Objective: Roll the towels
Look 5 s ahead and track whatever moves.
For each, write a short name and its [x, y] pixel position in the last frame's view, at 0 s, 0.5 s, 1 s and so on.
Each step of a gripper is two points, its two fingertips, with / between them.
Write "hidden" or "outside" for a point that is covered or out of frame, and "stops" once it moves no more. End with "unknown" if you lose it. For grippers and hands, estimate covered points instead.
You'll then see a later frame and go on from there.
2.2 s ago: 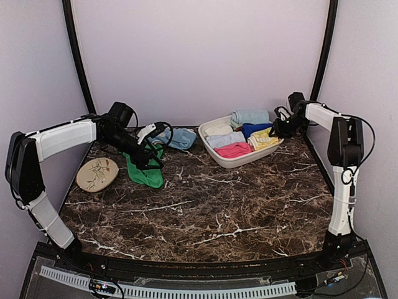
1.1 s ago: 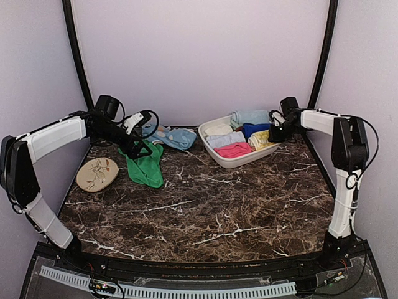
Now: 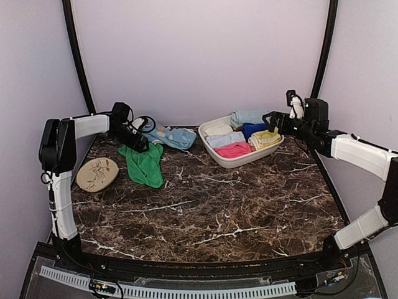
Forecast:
green towel: [144, 166] [144, 164] [142, 161] [159, 195] [165, 206] [165, 206] [166, 205] [175, 205] [181, 206] stops
robot's left gripper: [135, 143]/[149, 150] [144, 157]/[148, 158] [141, 144]/[142, 145] [155, 180]/[158, 181] [158, 158]/[162, 162] [160, 176]/[165, 180] [166, 177]/[167, 177] [191, 163]/[191, 163] [192, 174]/[191, 175] [149, 182]/[154, 191] [134, 184]/[142, 195]
robot's right gripper: [262, 117]/[281, 119] [238, 128]/[255, 125] [224, 134]/[239, 129] [219, 150]/[234, 143] [216, 172]/[231, 165] [210, 184]/[224, 177] [210, 186]/[224, 177] [212, 182]/[222, 170] [203, 177]/[208, 166] [203, 182]/[211, 172] [200, 202]/[204, 191]

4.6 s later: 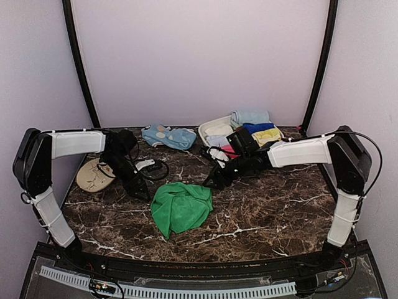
green towel: [181, 207] [181, 207] [185, 203] [189, 203] [190, 204] [189, 202] [186, 200] [181, 179] [182, 157] [232, 203] [237, 209]
robot's left gripper: [145, 191]/[149, 200] [130, 176]/[140, 189] [141, 179]/[147, 189] [157, 195]/[162, 204] [162, 196]/[162, 196] [160, 183]/[160, 183] [156, 179]/[156, 179] [147, 145]/[147, 145] [127, 121]/[127, 124] [132, 190]/[132, 206] [180, 208]/[173, 224]
robot's right gripper: [203, 185]/[210, 175] [202, 204]/[205, 196] [205, 184]/[205, 184] [217, 201]/[218, 198] [214, 193]/[216, 188] [213, 194]/[215, 190] [215, 194]/[215, 194] [221, 159]/[221, 159] [237, 122]/[237, 122] [266, 151]/[266, 151] [268, 164]/[268, 164]

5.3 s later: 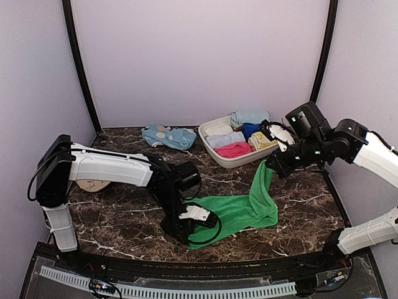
green towel: [236, 210] [236, 210] [236, 210] [229, 200] [215, 184] [195, 166] [190, 194] [192, 200] [191, 195] [189, 191] [186, 183]
robot's left gripper: [192, 233]/[186, 243] [194, 230]/[190, 239] [192, 232]/[191, 236] [186, 207]/[186, 208] [140, 138]/[140, 138] [104, 123]/[104, 123] [82, 146]/[82, 146] [117, 163]/[118, 163] [126, 154]/[126, 155] [122, 151]/[122, 151] [100, 145]/[100, 145]
robot's right gripper: [267, 163]/[267, 163] [266, 162]/[266, 162] [265, 162]/[265, 162] [266, 160]/[266, 160] [267, 137]/[267, 137] [273, 134]/[273, 134] [278, 147]/[278, 147] [260, 164]/[260, 164] [254, 168]/[254, 168] [256, 158]/[256, 158] [270, 148]/[270, 148]

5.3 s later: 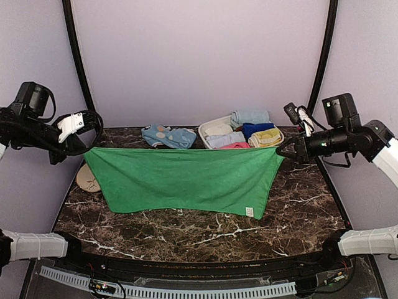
green towel: [184, 179] [181, 188] [188, 205] [189, 205] [191, 205] [193, 204] [192, 207] [192, 209] stops
robot's left gripper: [85, 148]/[85, 148] [64, 154]/[64, 155] [108, 160]/[108, 161] [118, 156]/[118, 157] [120, 153]/[120, 154] [117, 180]/[117, 181] [117, 195]/[117, 195] [116, 216]/[116, 217] [117, 201]/[117, 202] [114, 223]/[114, 224] [113, 216]/[113, 224]
robot's right gripper: [277, 151]/[277, 151] [293, 146]/[293, 146] [265, 162]/[265, 162] [259, 161]/[259, 161] [259, 165]/[259, 165] [265, 182]/[265, 182] [262, 202]/[262, 202] [264, 206]/[264, 206] [263, 197]/[263, 197] [268, 205]/[268, 205] [267, 214]/[268, 214]

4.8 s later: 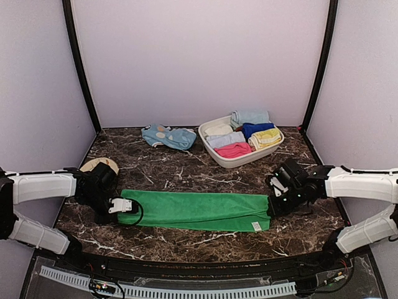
robot's left gripper: [115, 218]/[115, 221] [108, 212]/[107, 223] [124, 198]/[125, 204] [123, 206]/[124, 211] [118, 196]/[119, 203] [122, 199]/[122, 202] [117, 184]/[120, 194] [106, 151]/[119, 173] [112, 185]/[120, 206] [113, 191]/[119, 213] [117, 192]/[121, 213]
robot's right gripper: [269, 213]/[269, 213] [263, 218]/[272, 216] [259, 200]/[264, 199] [266, 226]/[268, 226] [252, 201]/[255, 201] [254, 206]/[256, 206] [260, 197]/[265, 197] [265, 168]/[287, 171] [254, 192]/[271, 193] [251, 199]/[261, 199] [256, 196]/[256, 196]

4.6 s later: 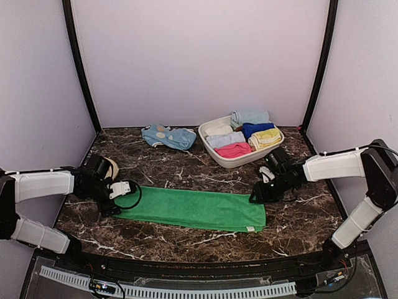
green towel: [188, 208] [204, 207] [215, 205] [219, 202] [209, 202] [199, 202] [195, 202] [194, 203] stops
robot's left gripper: [114, 191]/[120, 213] [121, 194]/[125, 218] [129, 189]/[132, 213] [125, 186]/[129, 210] [122, 184]/[127, 208] [122, 184]/[127, 208] [121, 183]/[126, 208] [121, 185]/[126, 209] [121, 184]/[125, 209] [121, 182]/[127, 206] [142, 176]/[148, 194]
robot's right gripper: [250, 200]/[259, 200] [260, 192]/[261, 192] [290, 180]/[290, 180] [264, 180]/[264, 180] [221, 180]/[222, 180] [195, 180]/[195, 180] [185, 183]/[185, 183] [173, 181]/[173, 181] [156, 188]/[162, 191] [162, 180]/[171, 185] [182, 208]/[193, 211]

